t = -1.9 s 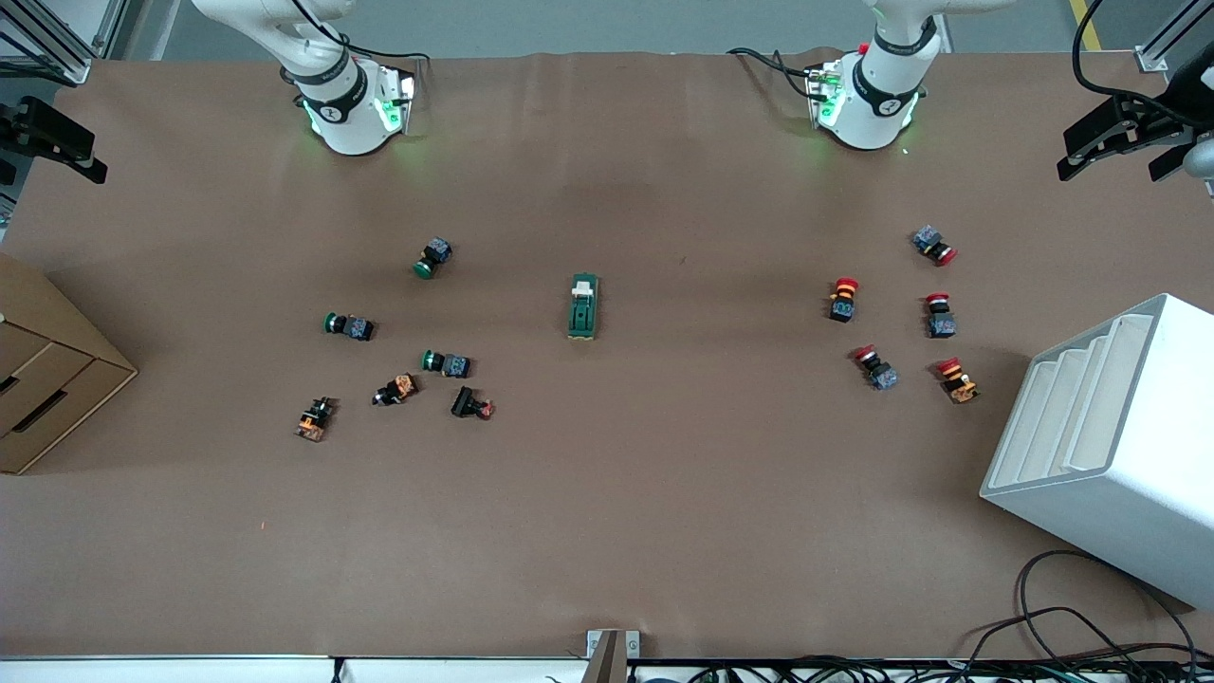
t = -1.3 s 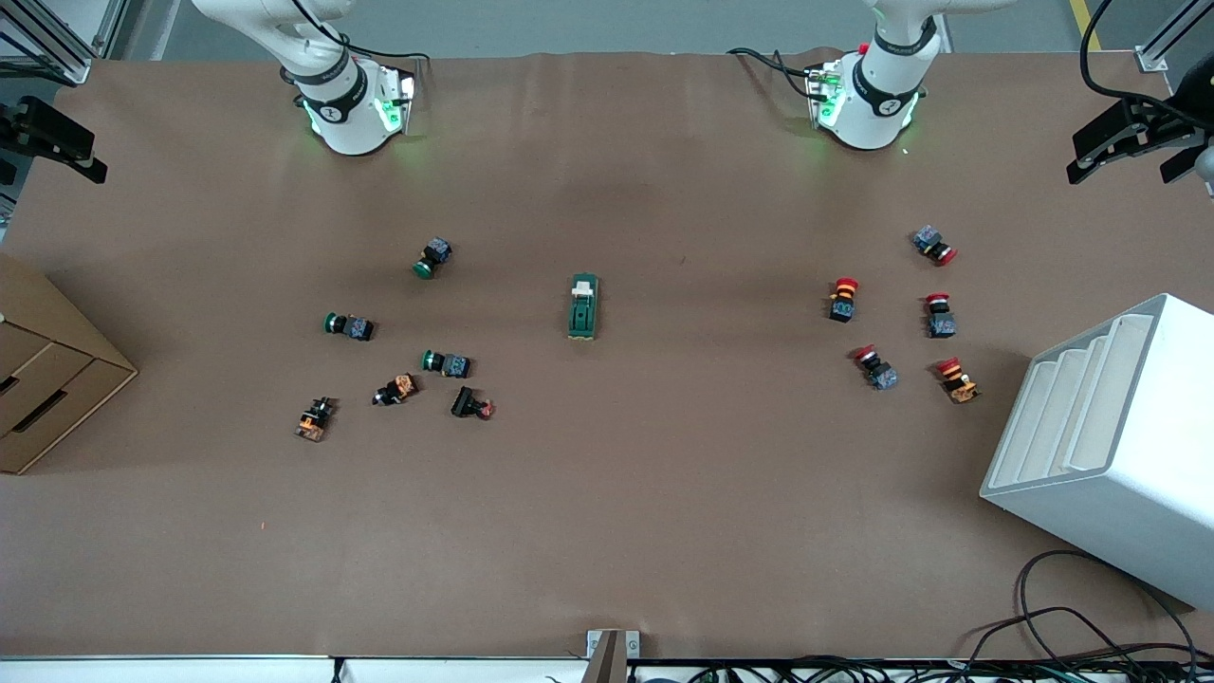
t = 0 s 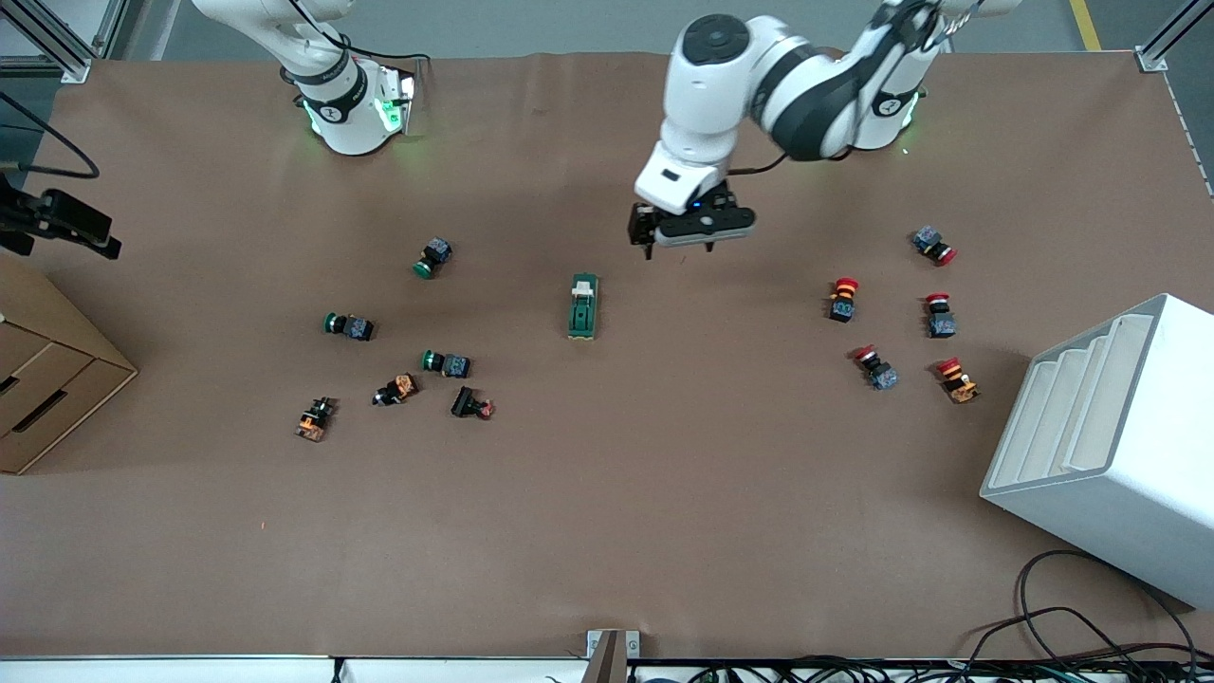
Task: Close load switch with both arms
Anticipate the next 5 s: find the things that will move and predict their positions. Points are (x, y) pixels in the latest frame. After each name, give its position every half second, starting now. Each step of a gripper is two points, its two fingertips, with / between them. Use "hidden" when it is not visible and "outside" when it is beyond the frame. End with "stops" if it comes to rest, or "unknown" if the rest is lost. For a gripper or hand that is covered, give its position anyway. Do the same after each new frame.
robot's left gripper: (649, 256)/(704, 248) (609, 272)/(658, 264) (577, 262)/(624, 260) (571, 278)/(618, 277) (562, 283)/(608, 285) stops
robot's right gripper: (31, 247)/(113, 251) (14, 270)/(100, 277) (95, 285)/(158, 312) (254, 296)/(296, 344) (417, 292)/(438, 346) (520, 282)/(526, 331) (559, 269)/(563, 314) (578, 261)/(580, 303) (580, 272)/(582, 313) stops

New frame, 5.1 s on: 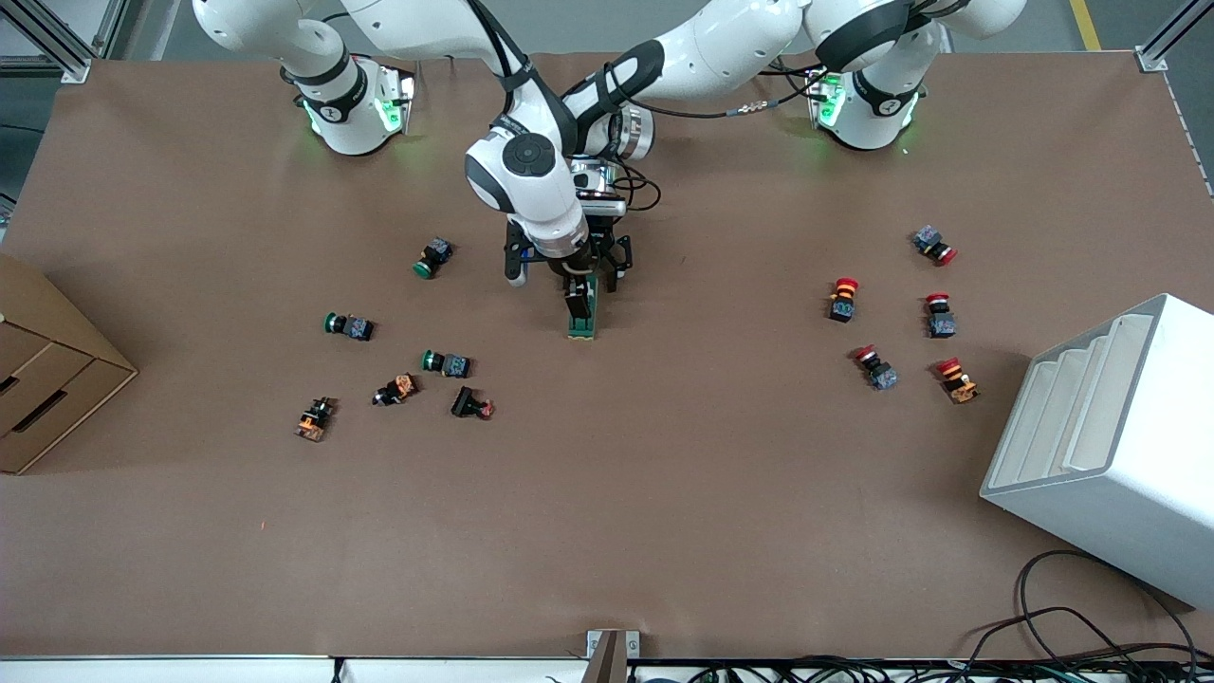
robot's right gripper: (583, 275)/(585, 316) (583, 286)/(584, 327) (583, 288)/(585, 328) (584, 288)/(585, 328) (580, 319)/(578, 361) (577, 326)/(575, 369) (574, 335)/(573, 377) (575, 341)/(575, 383) (521, 368)/(528, 417) (407, 373)/(439, 416) (200, 352)/(261, 366)

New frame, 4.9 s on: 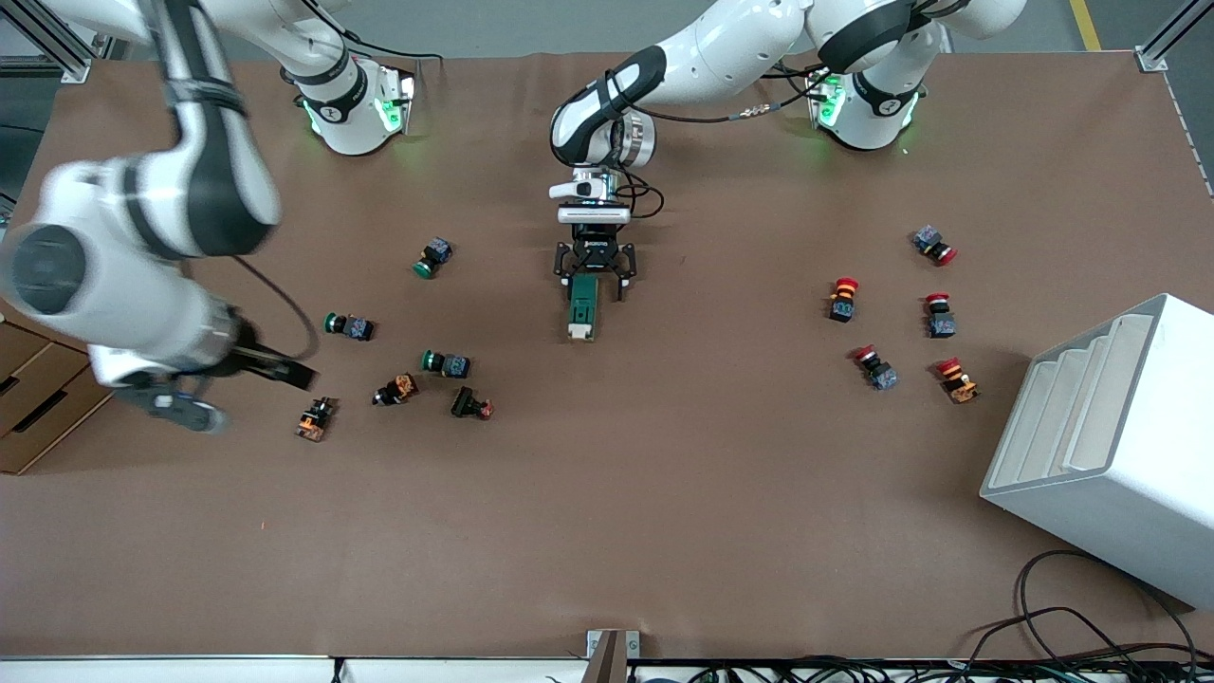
robot's left gripper: (572, 301)/(618, 301) (572, 301)/(618, 302) (572, 301)/(618, 302) (562, 304)/(609, 304) (543, 296)/(592, 287) (568, 320)/(616, 296) (657, 362)/(704, 324) (771, 342)/(825, 300) (951, 284)/(1029, 259) (1064, 229)/(1148, 224) (1025, 180)/(1106, 182)
robot's right gripper: (259, 359)/(314, 384) (97, 329)/(168, 336) (35, 300)/(113, 305) (56, 276)/(135, 278) (34, 212)/(117, 213) (43, 181)/(126, 180) (39, 177)/(122, 175) stops

